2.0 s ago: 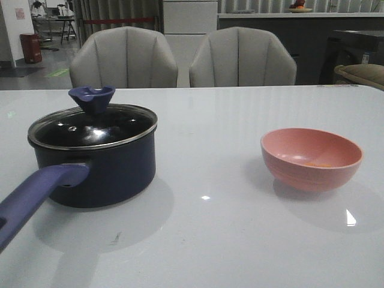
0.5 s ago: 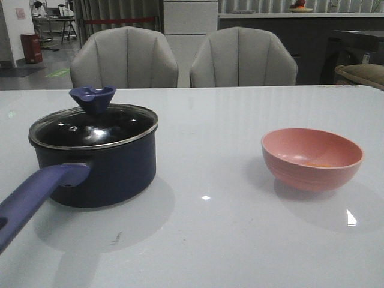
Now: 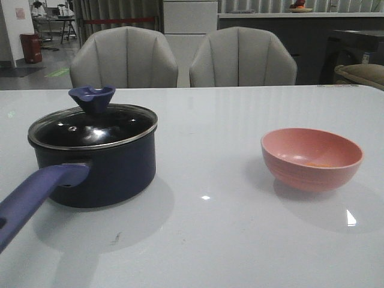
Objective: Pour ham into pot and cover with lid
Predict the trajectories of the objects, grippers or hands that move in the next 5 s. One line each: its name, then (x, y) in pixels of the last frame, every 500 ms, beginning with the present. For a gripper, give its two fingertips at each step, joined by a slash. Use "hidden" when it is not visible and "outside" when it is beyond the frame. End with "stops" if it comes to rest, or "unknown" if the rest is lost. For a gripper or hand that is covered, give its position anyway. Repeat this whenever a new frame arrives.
glass lid with blue knob: (93, 122) (93, 122) (93, 122) (93, 122) (93, 122) (93, 122) (94, 112) (71, 82) (13, 98) (4, 161) (4, 175)
left gripper: outside outside outside (14, 44)/(83, 38) (37, 71)/(99, 68) (60, 98)/(116, 98) (73, 99)/(123, 99) (50, 64)/(103, 70) outside outside outside

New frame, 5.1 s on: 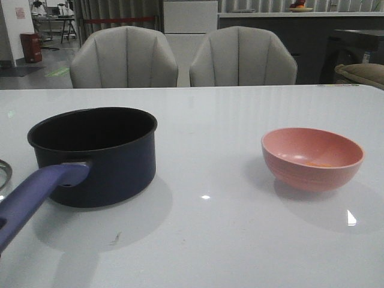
pink bowl: (313, 159) (313, 159) (313, 159) (313, 159) (313, 159) (313, 159) (313, 159) (313, 159) (311, 157) (302, 149) (238, 98)
orange ham slices: (317, 169) (317, 169) (317, 169) (317, 169) (317, 169) (317, 169) (317, 169) (317, 169) (314, 167) (303, 159) (237, 112)
right gripper: outside outside outside outside outside outside outside outside (340, 145)/(373, 144) (333, 148)/(350, 148) (268, 95)/(288, 92)

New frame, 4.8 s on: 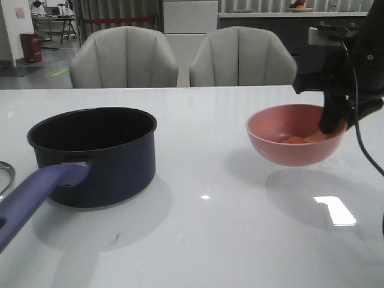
pink bowl: (296, 134) (163, 52) (103, 56) (80, 54) (85, 73) (143, 86) (211, 97) (280, 108) (292, 145) (293, 160) (293, 161)
orange ham slices: (297, 145) (161, 70) (109, 86) (92, 91) hidden hidden hidden hidden hidden hidden hidden
right gripper: (325, 131)/(344, 129) (196, 48)/(217, 45) (123, 62)/(141, 60) (101, 81)/(117, 79) (108, 107)/(122, 103) (167, 110)/(183, 106) (236, 109)/(255, 104) (304, 107)/(326, 102) (314, 135)/(336, 130) (313, 141)/(334, 139) outside

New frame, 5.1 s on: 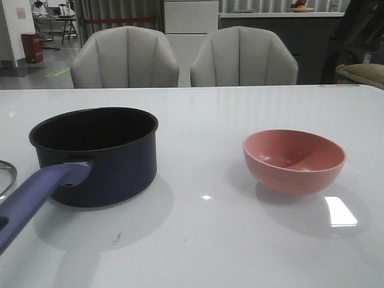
glass lid with blue knob: (6, 178) (6, 178) (6, 178) (6, 178) (6, 178) (6, 178) (6, 178) (6, 178) (6, 178) (6, 178) (16, 164)

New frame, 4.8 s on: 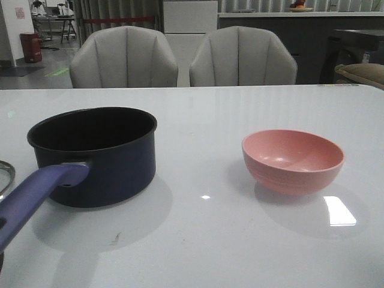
glass lid with blue knob: (6, 178) (26, 148) (45, 119) (64, 104) (80, 110) (89, 115) (91, 120) stops
left gripper: outside outside outside (33, 87)/(86, 92) (53, 92)/(103, 99) (63, 99)/(112, 105) (67, 104)/(116, 110) (61, 87)/(114, 95) (30, 53)/(74, 62) (0, 27)/(31, 38) outside

